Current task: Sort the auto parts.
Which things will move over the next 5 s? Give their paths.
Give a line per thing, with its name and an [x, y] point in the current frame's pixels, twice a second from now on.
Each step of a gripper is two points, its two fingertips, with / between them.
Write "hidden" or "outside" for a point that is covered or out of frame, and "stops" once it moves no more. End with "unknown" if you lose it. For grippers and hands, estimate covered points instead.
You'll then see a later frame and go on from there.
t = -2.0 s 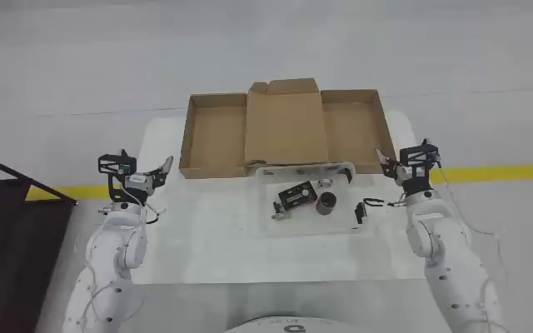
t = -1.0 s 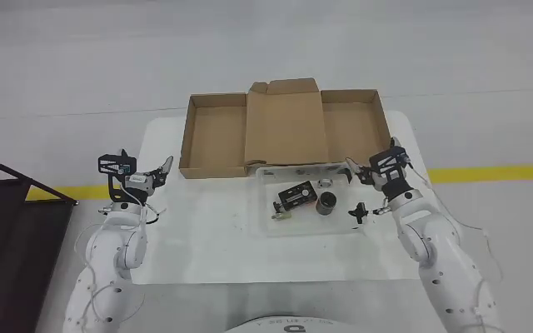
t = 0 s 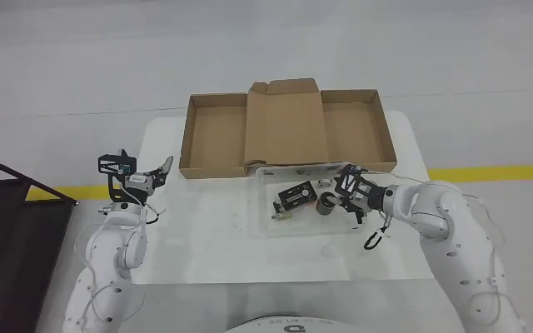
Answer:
dark metal cylinder: [326, 203] [326, 203] [326, 203] [326, 203] [325, 204] [324, 203] [322, 203] [339, 161] [367, 130] [378, 127] [369, 135]
robot's right gripper: [326, 203]/[335, 179] [326, 202]/[335, 182] [324, 201]/[333, 182] [322, 201]/[330, 184] [324, 196]/[325, 195] [327, 197]/[327, 196] [324, 197]/[324, 196] [340, 166]/[340, 164] [383, 106]/[384, 105] [384, 125]/[385, 124] [370, 129]/[371, 128]

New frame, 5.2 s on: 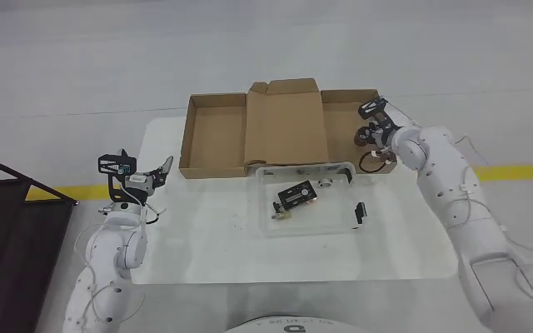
robot's left gripper: [120, 152]/[174, 158] [120, 152]/[174, 158] [120, 152]/[174, 158] [120, 152]/[174, 158] [164, 148]/[216, 169] [223, 168]/[263, 208] [251, 182]/[280, 228] [255, 182]/[283, 229] [282, 170]/[303, 215] [279, 176]/[298, 217] [281, 171]/[301, 211]
robot's right gripper: [365, 131]/[366, 130] [354, 132]/[380, 118] [353, 139]/[369, 115] [350, 161]/[366, 123] stops

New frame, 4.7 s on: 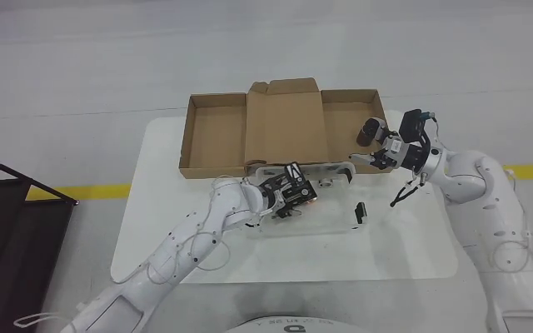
black and orange rectangular part: [297, 195] [297, 195] [300, 194] [305, 193] [309, 188] [313, 183] [311, 181] [308, 181] stops
robot's left gripper: [281, 174]/[301, 215] [284, 172]/[302, 211] [292, 182]/[302, 205] [302, 178]/[311, 204] [303, 173]/[315, 200] [306, 169]/[318, 197] [294, 158]/[309, 186] [295, 158]/[307, 186] [299, 160]/[311, 189] stops
robot's right gripper: [350, 161]/[366, 123] [350, 161]/[366, 123] [350, 161]/[366, 123] [350, 161]/[366, 123] [350, 161]/[366, 123] [349, 162]/[365, 124] [337, 168]/[352, 134] [331, 175]/[333, 152] [323, 179]/[326, 164] [315, 187]/[316, 173] [311, 191]/[311, 178]

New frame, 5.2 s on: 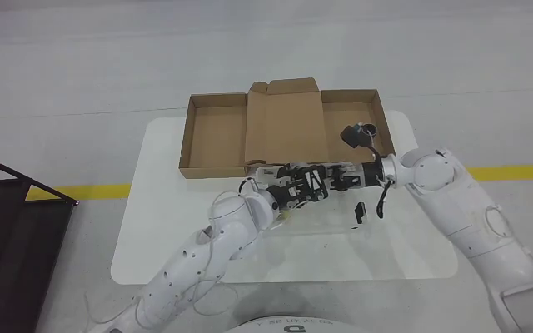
black and orange rectangular part: [305, 181] [307, 180] [326, 158] [355, 118] [365, 108] [362, 113] [353, 134] [347, 147] stops
robot's left gripper: [302, 162]/[313, 191] [302, 158]/[317, 198] [293, 150]/[316, 201] [265, 147]/[296, 197] [266, 155]/[294, 202] [266, 155]/[294, 202] [266, 155]/[294, 202] [266, 155]/[294, 202] [267, 158]/[292, 205] [284, 169]/[300, 214] [290, 191]/[296, 217]
robot's right gripper: [311, 186]/[311, 177] [313, 184]/[313, 176] [326, 171]/[325, 166] [379, 101]/[381, 103] [361, 110]/[373, 110] [358, 113]/[370, 112] [352, 112]/[376, 110] [362, 114]/[357, 103] [376, 121]/[357, 107] stops

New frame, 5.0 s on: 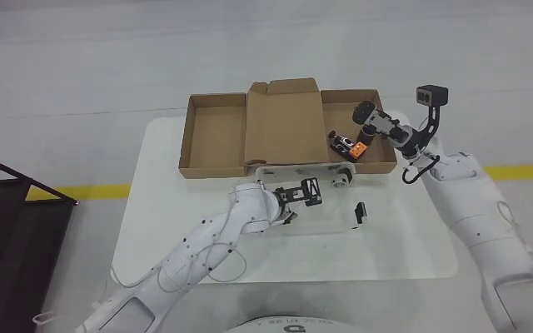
small brass and steel fitting: [281, 214] [281, 214] [281, 214] [277, 205] [267, 182] [243, 164] [218, 151] [219, 152] hidden hidden hidden
robot's left gripper: [290, 191]/[296, 217] [289, 197]/[294, 220] [285, 199]/[290, 226] [294, 208]/[295, 212] [291, 177]/[293, 181] [240, 141]/[242, 144] [218, 139]/[221, 141] [205, 121]/[232, 145] [200, 119]/[235, 149] [206, 117]/[240, 148] [221, 110]/[253, 150]
robot's right gripper: [376, 121]/[357, 107] [376, 121]/[357, 107] [376, 121]/[357, 107] [376, 121]/[357, 107] [376, 121]/[357, 107] [376, 121]/[357, 107] [376, 121]/[357, 107] [376, 121]/[357, 107] [376, 121]/[357, 107] [376, 121]/[357, 107] [358, 144]/[339, 117]

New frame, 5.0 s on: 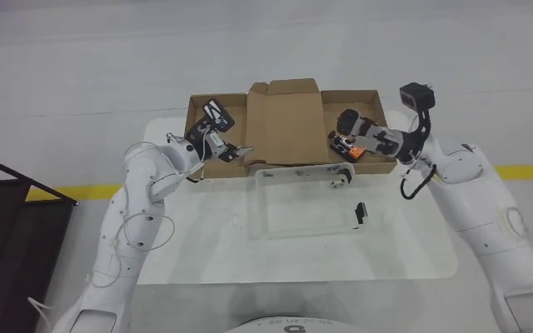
silver metal ring part: [338, 181] [338, 181] [338, 181] [338, 181] [338, 181] [336, 182] [325, 183] [314, 185] [304, 187] [292, 185] [278, 171]
robot's left gripper: [221, 110]/[253, 150] [221, 110]/[253, 150] [221, 110]/[253, 150] [221, 110]/[253, 150] [221, 110]/[253, 150] [221, 110]/[253, 150] [221, 110]/[253, 150] [221, 110]/[253, 150] [221, 110]/[253, 150] [221, 110]/[253, 150] [246, 135]/[254, 166]
robot's right gripper: [358, 144]/[339, 117] [341, 173]/[327, 138] [325, 202]/[333, 162] [326, 202]/[338, 170] [329, 204]/[342, 170] [330, 195]/[338, 174] [330, 197]/[337, 176] [330, 187]/[330, 186] [303, 188]/[303, 187] [295, 189]/[296, 188] [280, 174]/[280, 173]

